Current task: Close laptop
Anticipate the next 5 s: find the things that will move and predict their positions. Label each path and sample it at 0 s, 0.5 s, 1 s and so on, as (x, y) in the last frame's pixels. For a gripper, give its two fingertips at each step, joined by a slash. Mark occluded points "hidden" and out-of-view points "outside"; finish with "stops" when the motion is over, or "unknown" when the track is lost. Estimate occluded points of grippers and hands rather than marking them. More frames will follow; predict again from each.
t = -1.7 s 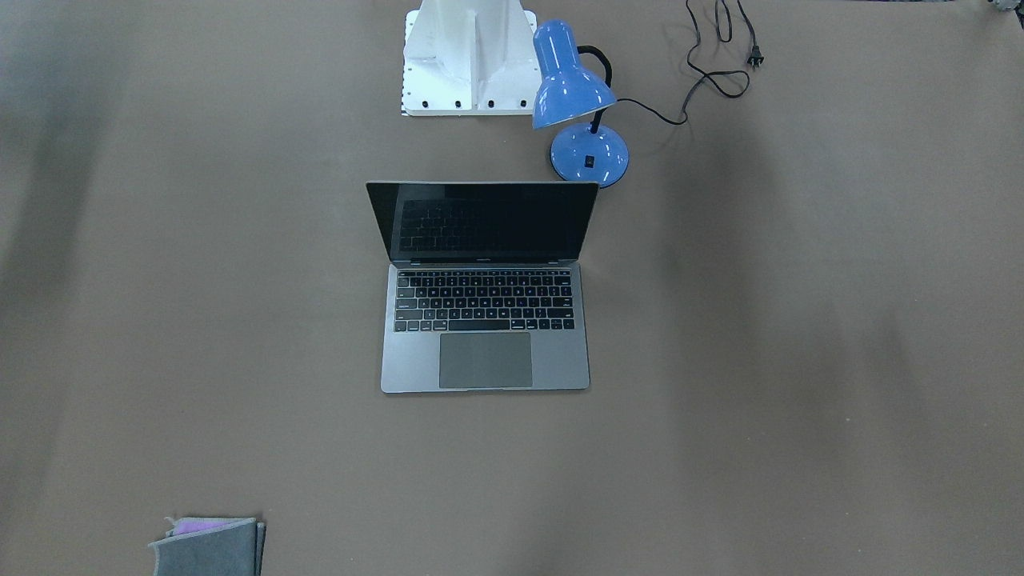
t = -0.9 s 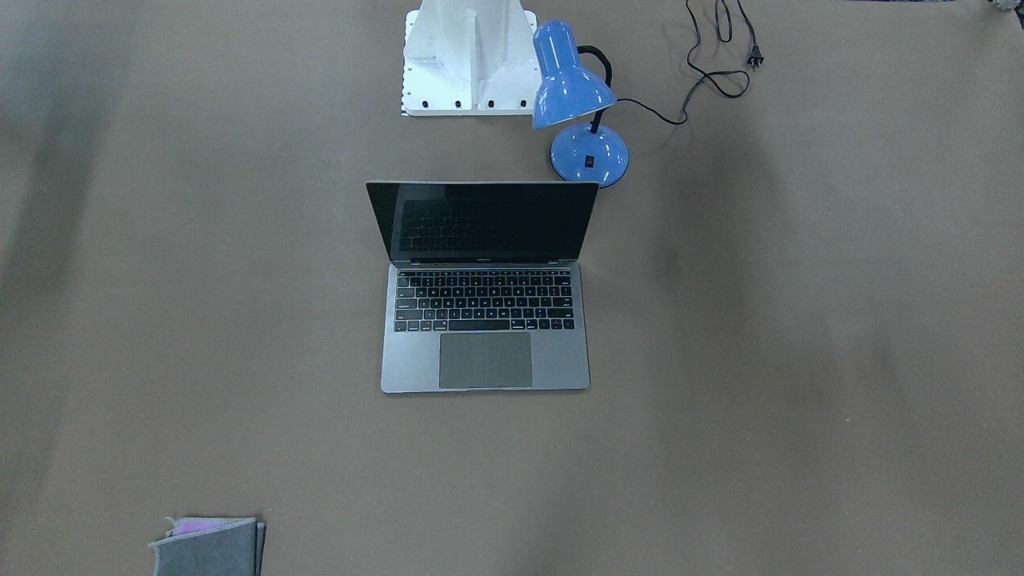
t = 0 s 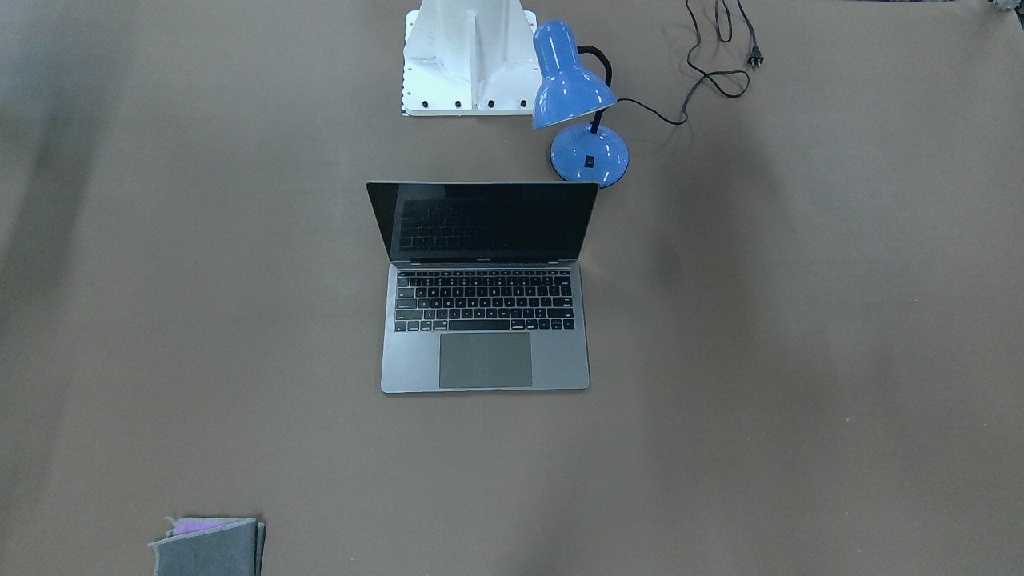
robot's left gripper: outside outside outside/(995, 204) (918, 227)/(865, 193) (812, 208)/(765, 176) (717, 183)/(703, 174) (667, 156)/(667, 156) (616, 142)/(616, 142) (584, 142)/(584, 142) (580, 142)/(580, 142) (575, 151)/(575, 151)
robot's right gripper: outside outside outside (36, 160)/outside (129, 141)/(89, 147) (189, 142)/(188, 142) (247, 142)/(247, 142) (301, 129)/(301, 129) (346, 116)/(346, 116) (375, 114)/(375, 114) (387, 134)/(387, 134)

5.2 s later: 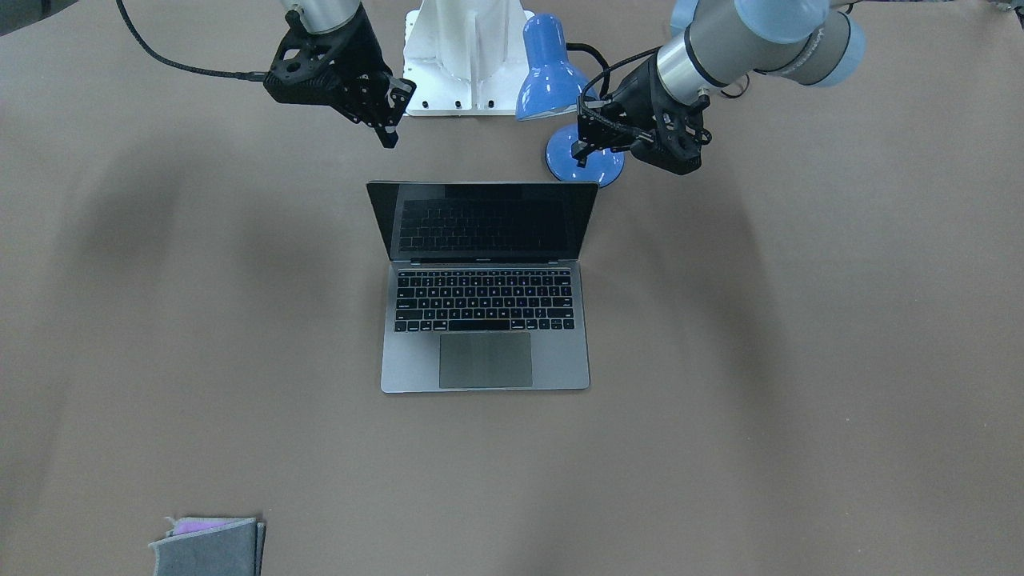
gray laptop: (483, 286) (483, 286) (484, 295) (484, 310) (485, 321) stops
robot's left gripper: (573, 154)/(573, 154) (571, 162)/(571, 162) (573, 179)/(573, 179) (579, 207)/(579, 207) (577, 236)/(577, 236) (573, 278)/(573, 278) (573, 322)/(573, 322) (578, 351)/(578, 351) (586, 364)/(586, 364) (586, 368)/(586, 368) (585, 373)/(585, 373)
robot's right gripper: (393, 147)/(393, 147) (393, 174)/(393, 174) (395, 190)/(395, 190) (394, 219)/(394, 219) (390, 263)/(390, 263) (396, 300)/(396, 300) (392, 321)/(392, 321) (394, 346)/(394, 346) (403, 357)/(403, 357) stops

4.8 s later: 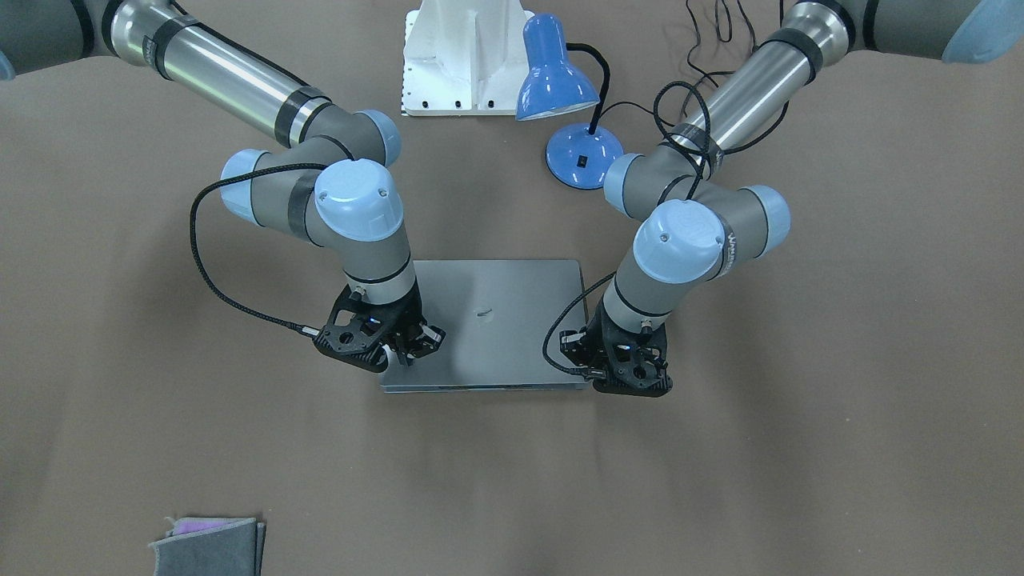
robot's left gripper: (586, 372)/(586, 372) (584, 373)/(584, 373) (576, 368)/(576, 368) (608, 324)/(582, 319) (773, 257)/(705, 242) (1009, 217)/(937, 197) outside outside stops
robot's right gripper: (408, 361)/(408, 361) (407, 362)/(407, 362) (403, 368)/(403, 368) (341, 353)/(318, 348) (190, 258)/(124, 256) outside outside outside outside outside outside

